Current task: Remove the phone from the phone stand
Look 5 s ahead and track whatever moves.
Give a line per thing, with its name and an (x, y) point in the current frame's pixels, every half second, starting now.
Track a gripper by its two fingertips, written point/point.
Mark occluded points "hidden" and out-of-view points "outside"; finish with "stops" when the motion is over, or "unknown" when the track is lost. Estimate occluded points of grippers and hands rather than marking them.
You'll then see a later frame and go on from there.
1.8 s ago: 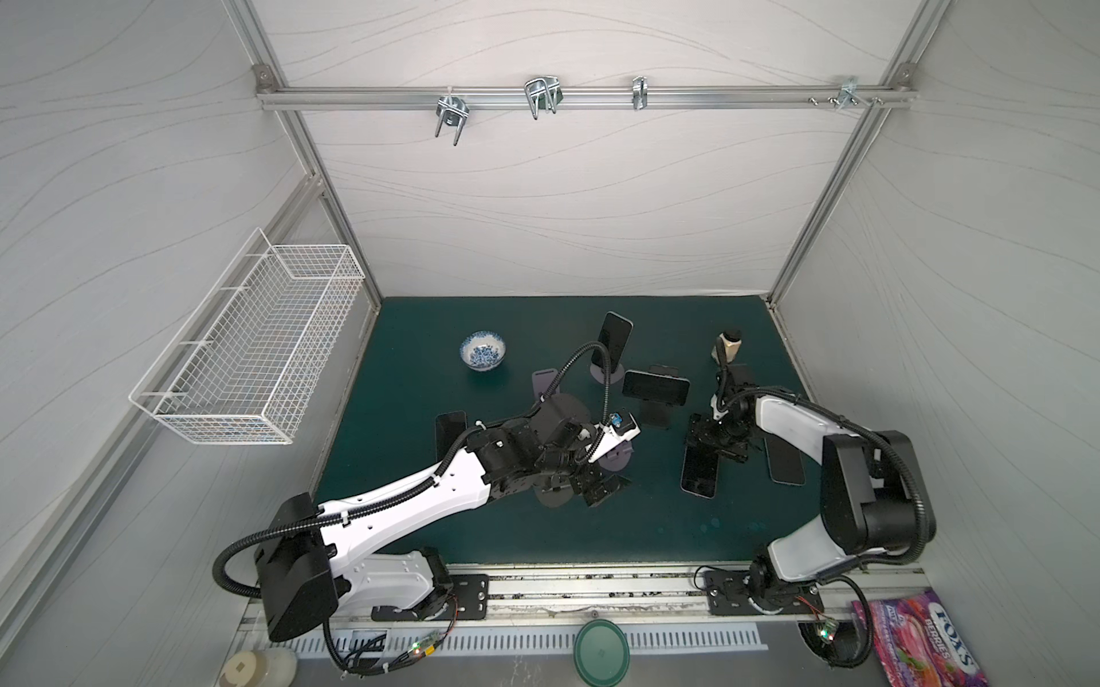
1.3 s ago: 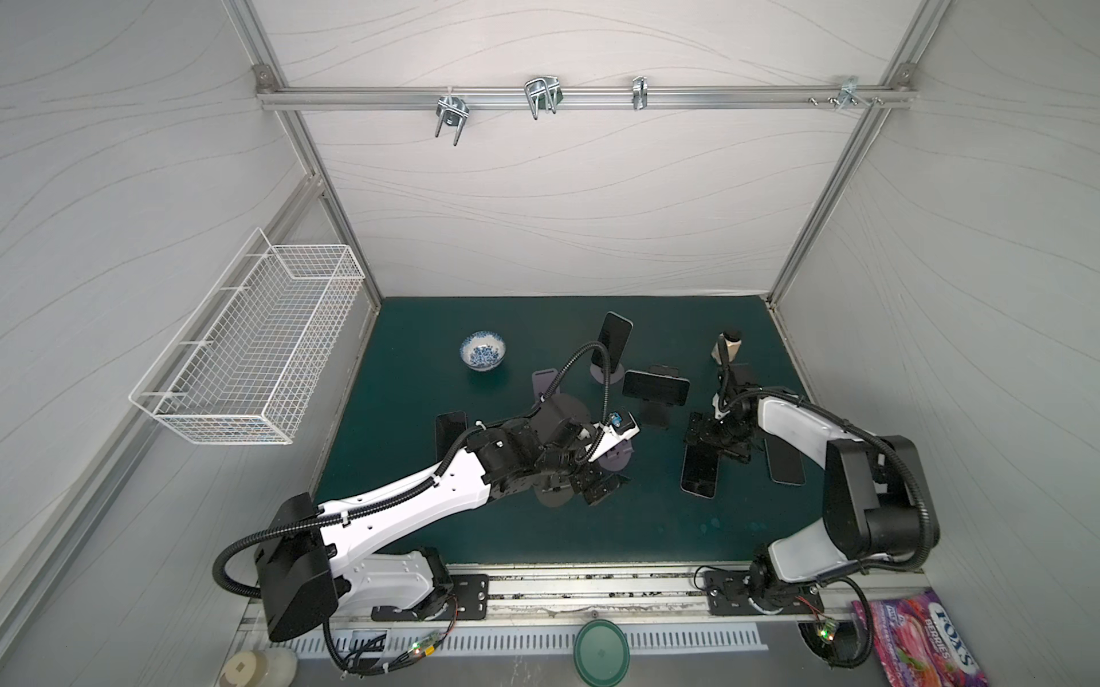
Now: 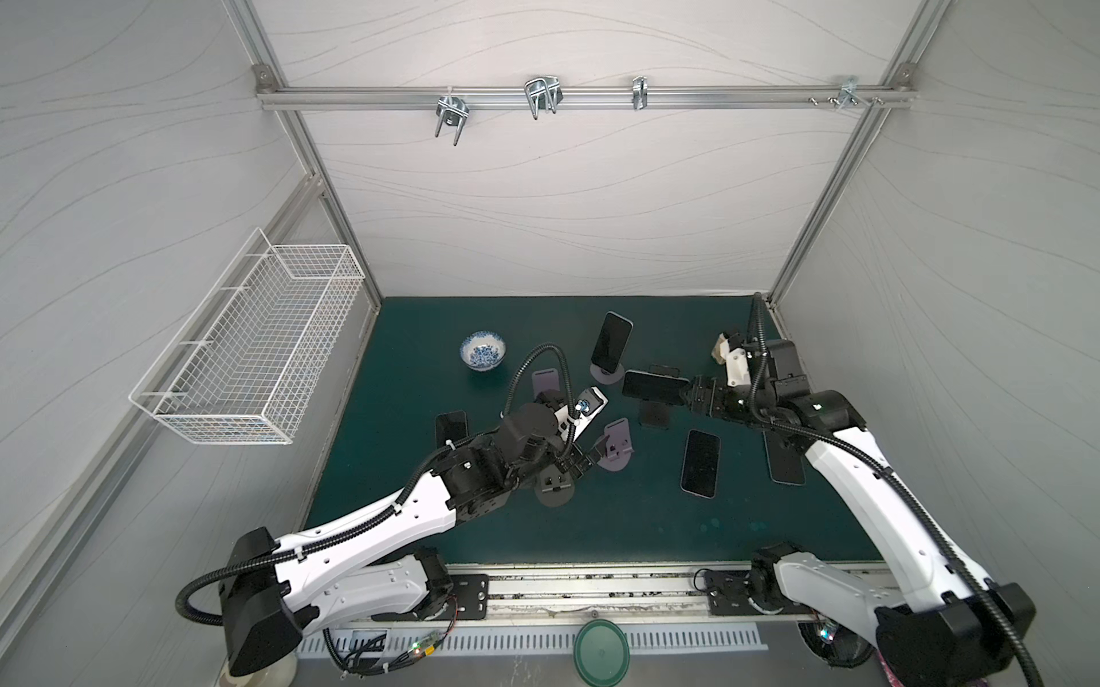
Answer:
left gripper: (586, 429)/(608, 447) (560, 392)/(586, 402) (573, 363)/(599, 373) (585, 343)/(611, 354) (592, 332)/(618, 342) (597, 332)/(624, 342) (600, 334)/(628, 343) stops
right gripper: (681, 400)/(698, 388) (672, 381)/(687, 366) (668, 376)/(683, 360) (661, 366)/(675, 352) (659, 345)/(672, 331) stops

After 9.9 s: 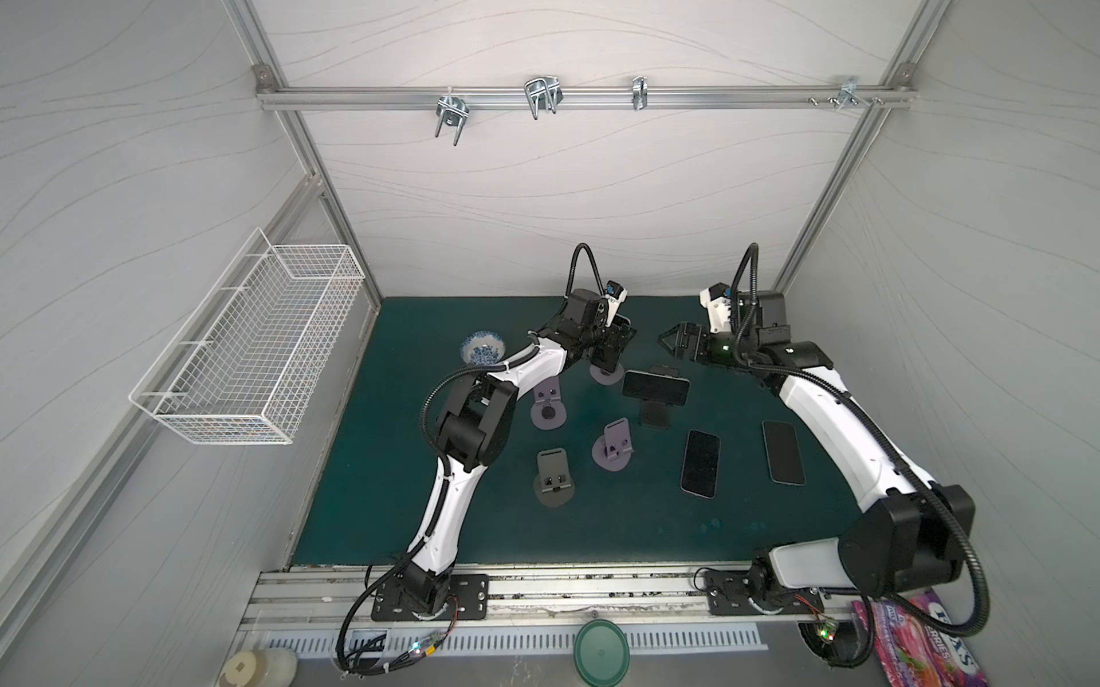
black smartphone: (612, 342) (612, 339) (612, 337) (615, 337) (618, 338) (621, 338) (604, 345) (588, 351) (573, 357) (567, 363) (553, 374)
left gripper: (607, 325)/(636, 333) (608, 321)/(636, 330) (608, 318)/(636, 326) (612, 318)/(640, 326) (615, 318)/(645, 326) (619, 318)/(650, 326) (603, 323)/(635, 332) (588, 327)/(621, 337) (574, 333)/(607, 341) (567, 339)/(600, 347) (553, 349)/(586, 357)
right gripper: (657, 342)/(670, 328) (657, 342)/(670, 328) (657, 342)/(670, 328) (655, 350)/(668, 336) (653, 359)/(666, 344) (651, 368)/(663, 352) (636, 376)/(647, 360) (621, 383)/(632, 366) (609, 384)/(619, 367) (604, 383)/(613, 366) (595, 386)/(603, 369)

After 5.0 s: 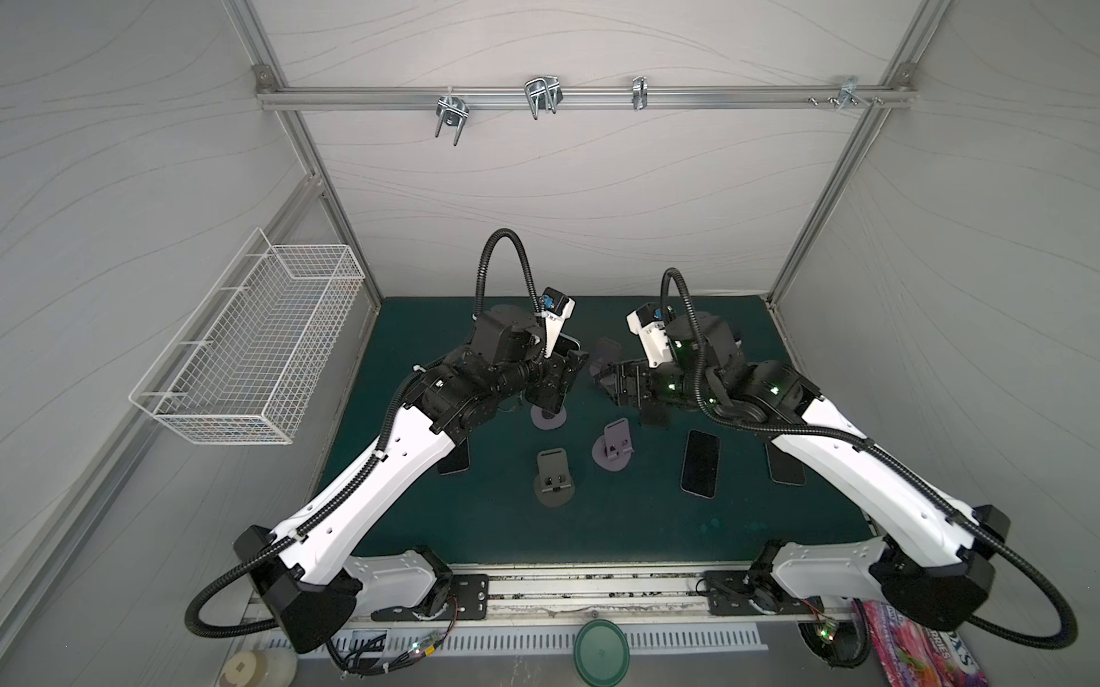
black smartphone: (553, 374) (537, 384) (519, 398) (502, 421) (494, 442) (491, 458) (490, 472) (492, 488) (493, 483) (493, 481) (498, 472)
left gripper: (553, 349)/(586, 357) (536, 357)/(570, 366) (517, 370)/(551, 379) (498, 391)/(533, 398) (489, 410)/(523, 417) (484, 426)/(519, 432) (481, 440)/(516, 445) (481, 455)/(516, 459) (479, 455)/(514, 459) (478, 455)/(514, 457) (481, 450)/(517, 450)
right gripper: (595, 386)/(603, 369) (576, 388)/(584, 372) (564, 392)/(572, 376) (554, 403)/(563, 386) (546, 413)/(554, 396) (539, 421)/(548, 404) (536, 430)/(545, 413) (534, 435)/(543, 417) (531, 445)/(538, 428) stops

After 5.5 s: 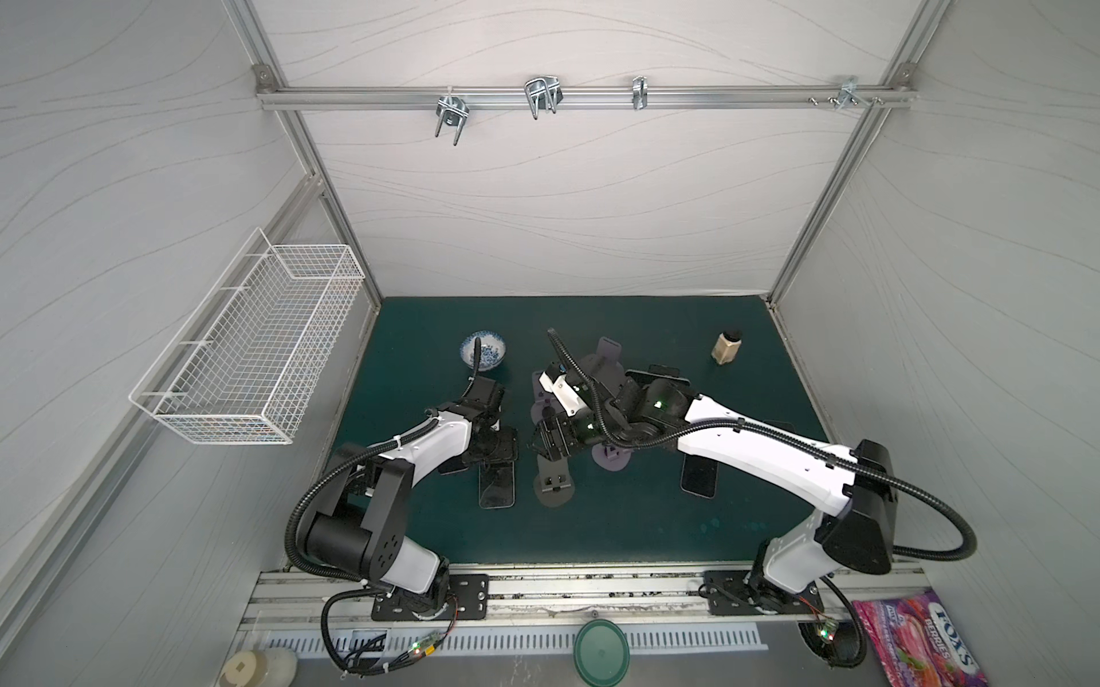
left gripper: (479, 452)/(517, 450) (480, 450)/(517, 448) (481, 448)/(517, 447) (477, 448)/(519, 446) (476, 448)/(521, 445) (473, 441)/(517, 439) (466, 425)/(509, 424) (476, 412)/(517, 416) (521, 412)/(559, 426) (546, 430)/(575, 449) (551, 434)/(578, 455)
right gripper: (534, 452)/(540, 435) (535, 452)/(541, 435) (536, 452)/(541, 435) (536, 452)/(541, 435) (536, 452)/(541, 435) (538, 441)/(545, 424) (571, 412)/(581, 395) (611, 390)/(622, 371) (626, 400)/(632, 378) (630, 408)/(639, 386) (632, 410)/(643, 388)

